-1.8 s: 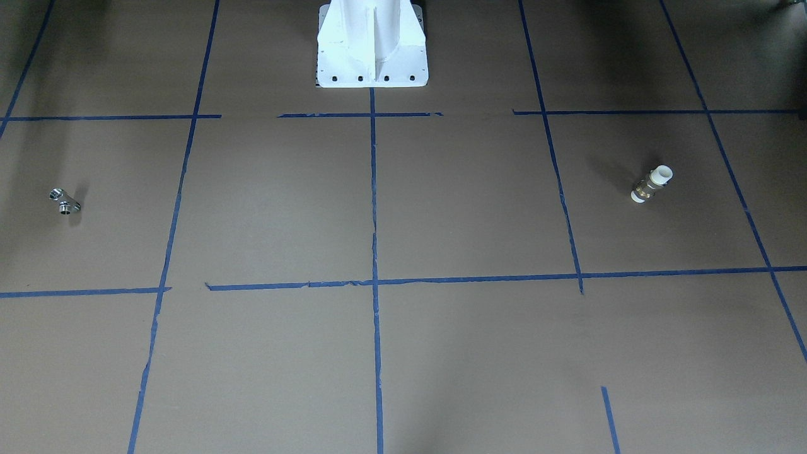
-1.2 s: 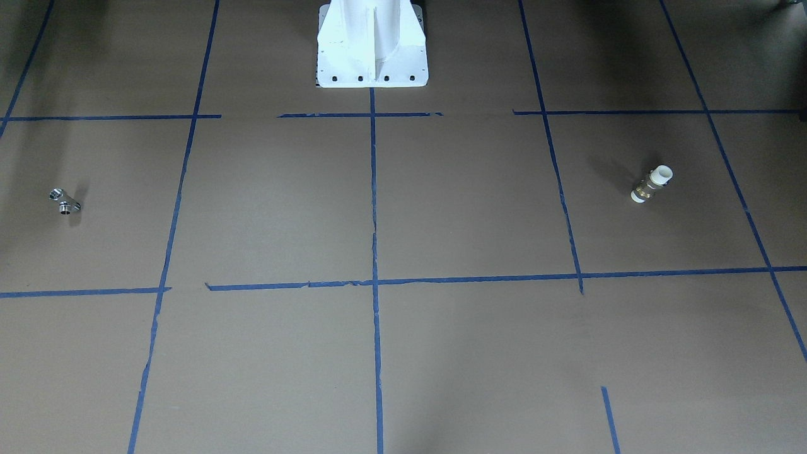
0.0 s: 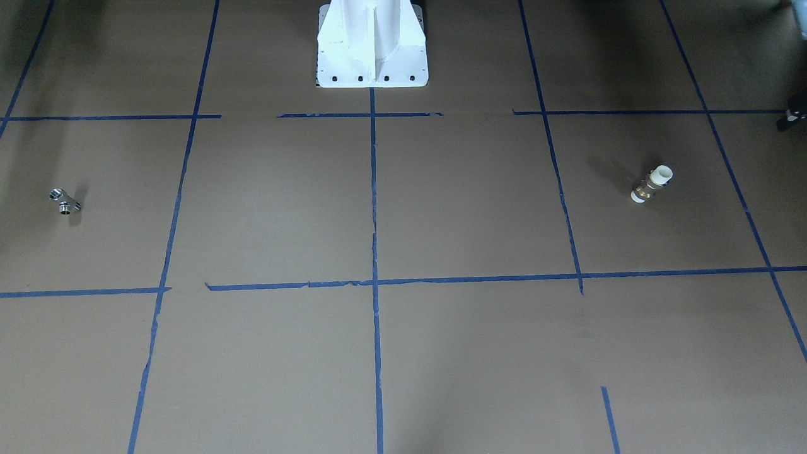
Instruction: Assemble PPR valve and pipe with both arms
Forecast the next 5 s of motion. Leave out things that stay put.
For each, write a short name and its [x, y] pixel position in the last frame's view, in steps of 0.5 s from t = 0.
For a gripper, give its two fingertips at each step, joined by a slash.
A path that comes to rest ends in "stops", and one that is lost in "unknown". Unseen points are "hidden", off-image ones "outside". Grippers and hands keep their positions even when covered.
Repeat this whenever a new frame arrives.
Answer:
white and brass PPR valve: [651, 184] [651, 184] [651, 184] [651, 184] [651, 184] [651, 185] [633, 192] [607, 202] [474, 181] [388, 186] [367, 193]
robot's left gripper: outside/[780, 128] [741, 156]/[701, 153] [681, 172]/[641, 174] [674, 175]/[633, 178] [676, 174]/[638, 178] [670, 176]/[644, 179] [665, 180]/[649, 181] [622, 193]/[605, 192] [481, 170]/[463, 169] [385, 181]/[367, 181] [373, 184]/[355, 184]

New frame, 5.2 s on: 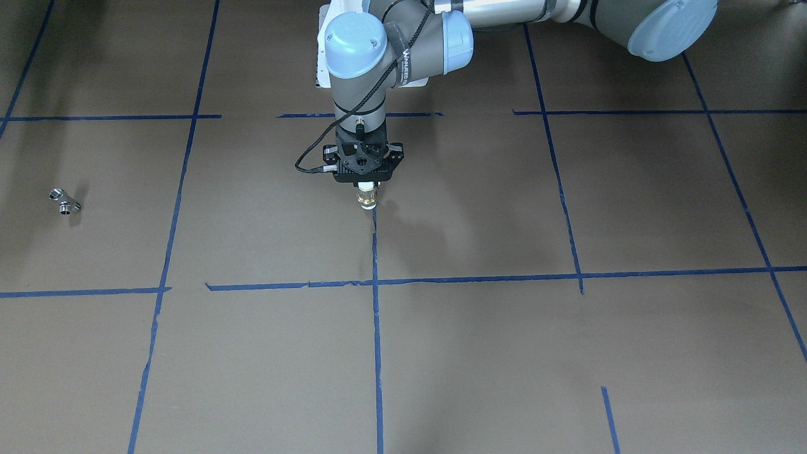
chrome pipe fitting: [64, 202] [64, 202] [64, 202] [64, 202] [64, 202] [64, 202] [64, 202] [84, 195] [104, 187] [124, 180] [255, 160]
robot's left gripper: [374, 185]/[356, 186] [377, 187]/[359, 188] [385, 186]/[356, 187] [388, 176]/[342, 178] [411, 154]/[362, 154] [423, 145]/[375, 144] [422, 142]/[374, 141] [422, 141]/[373, 140] [421, 139]/[373, 138] [434, 131]/[386, 129] [463, 126]/[416, 125]
robot's right gripper: outside outside outside outside [60, 173]/[13, 184] [77, 187]/[30, 195] [85, 199]/[38, 207] [81, 204]/[51, 210] [78, 202]/[65, 205] [137, 186]/[125, 187] [272, 169]/[260, 168]

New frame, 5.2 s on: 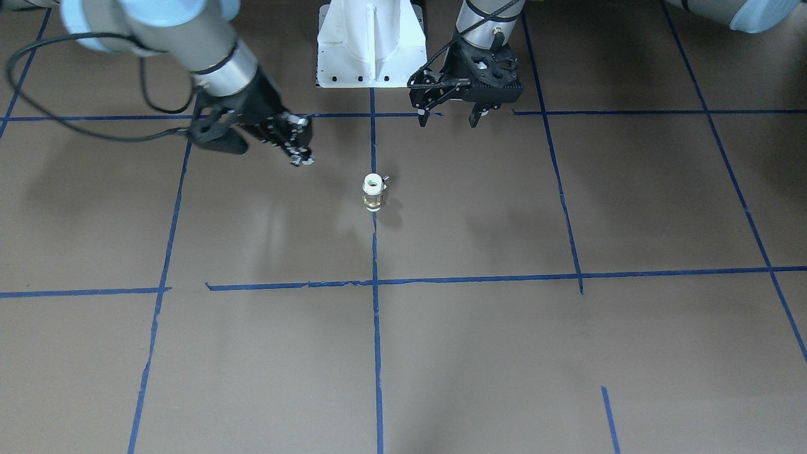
chrome pipe fitting: [299, 154] [326, 161] [354, 169] [372, 175] stops
robot's left gripper: [468, 127]/[422, 126] [479, 131]/[434, 132] [488, 134]/[444, 137] [489, 134]/[444, 137] [488, 134]/[444, 137] [488, 134]/[443, 136] [487, 133]/[443, 135] [512, 138]/[467, 137] [589, 150]/[541, 145] [710, 152]/[658, 141] outside/[764, 127]
robot's right gripper: [310, 162]/[298, 160] [374, 168]/[362, 164] [386, 178]/[374, 174] [382, 185]/[370, 180] [382, 185]/[369, 180] [385, 185]/[366, 178] [394, 180]/[356, 166] [301, 155]/[258, 145] [151, 165]/[100, 159] outside outside

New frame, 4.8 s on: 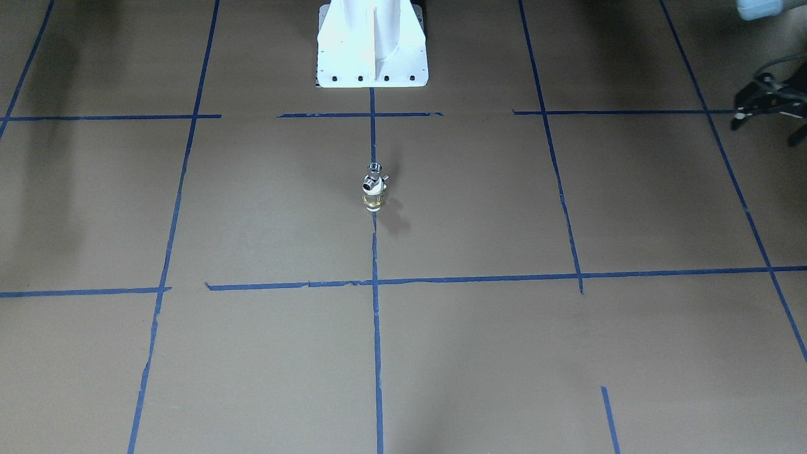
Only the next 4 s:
robot's left gripper: [786, 143]/[734, 128] outside/[793, 126] outside/[799, 128] outside/[799, 124] outside outside stops

